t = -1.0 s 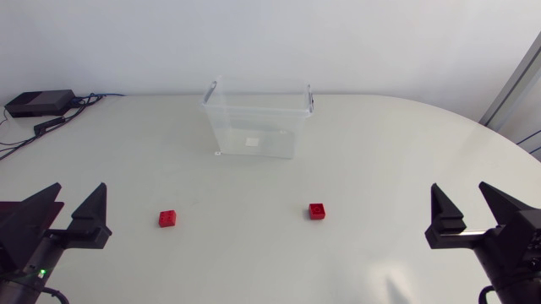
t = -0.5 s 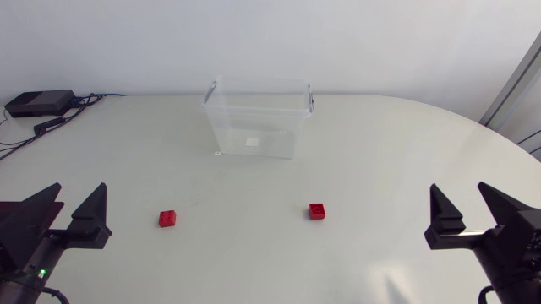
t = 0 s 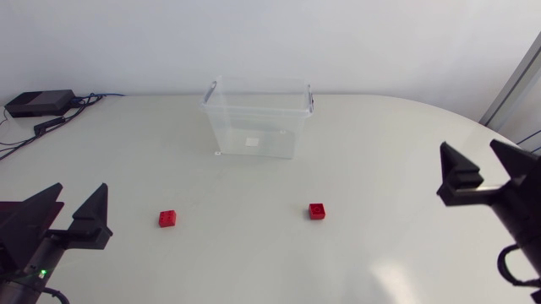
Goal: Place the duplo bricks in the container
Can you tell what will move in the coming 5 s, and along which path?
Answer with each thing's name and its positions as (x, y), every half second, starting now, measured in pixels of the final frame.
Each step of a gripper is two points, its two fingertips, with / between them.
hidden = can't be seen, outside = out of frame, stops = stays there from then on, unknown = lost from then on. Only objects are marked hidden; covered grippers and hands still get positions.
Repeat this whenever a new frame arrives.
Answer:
red duplo brick: (317, 211) (317, 211) (317, 211) (317, 211) (317, 211) (326, 212) (351, 176) (357, 114) (347, 50) (320, 82) (293, 114)
red duplo brick: (167, 219) (167, 219) (167, 219) (167, 219) (167, 219) (167, 219) (167, 219) (167, 214) (166, 207) (144, 147) (122, 87)
robot's left gripper: (66, 187)/(114, 189) (67, 188)/(115, 190) (68, 189)/(115, 191) (57, 171)/(105, 171) (75, 152)/(120, 151) (114, 178)/(151, 178) (143, 216)/(176, 215) (153, 227)/(176, 224) (164, 211)/(175, 209) (139, 156)/(153, 155) (83, 81)/(99, 79)
robot's right gripper: (434, 147)/(486, 144) (402, 79)/(447, 81) (325, 148)/(355, 149) (303, 207)/(332, 202) (305, 215)/(331, 208) (314, 215)/(324, 211) (342, 171)/(355, 168) (361, 108)/(375, 107) (335, 48)/(350, 47) (298, 42)/(311, 40) (275, 94)/(293, 90)

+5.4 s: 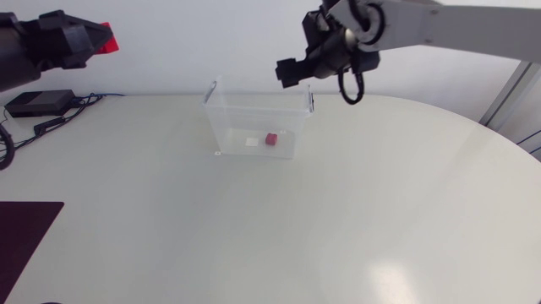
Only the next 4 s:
red duplo brick: (104, 39) (156, 46) hidden hidden (238, 139) stops
robot's left gripper: (101, 42)/(117, 40) (153, 48)/(167, 48) (200, 74)/(211, 76) (225, 72)/(236, 74) (206, 72)/(237, 78) (133, 38)/(178, 43) (68, 88)/(122, 94) (37, 128)/(95, 132) (56, 168)/(106, 172)
robot's right gripper: (282, 84)/(315, 77) (353, 89)/(398, 79) (411, 147)/(462, 133) (436, 198)/(490, 184) (441, 195)/(496, 182) (462, 183)/(523, 173) (454, 192)/(514, 181) (439, 192)/(496, 182) (428, 189)/(479, 185)

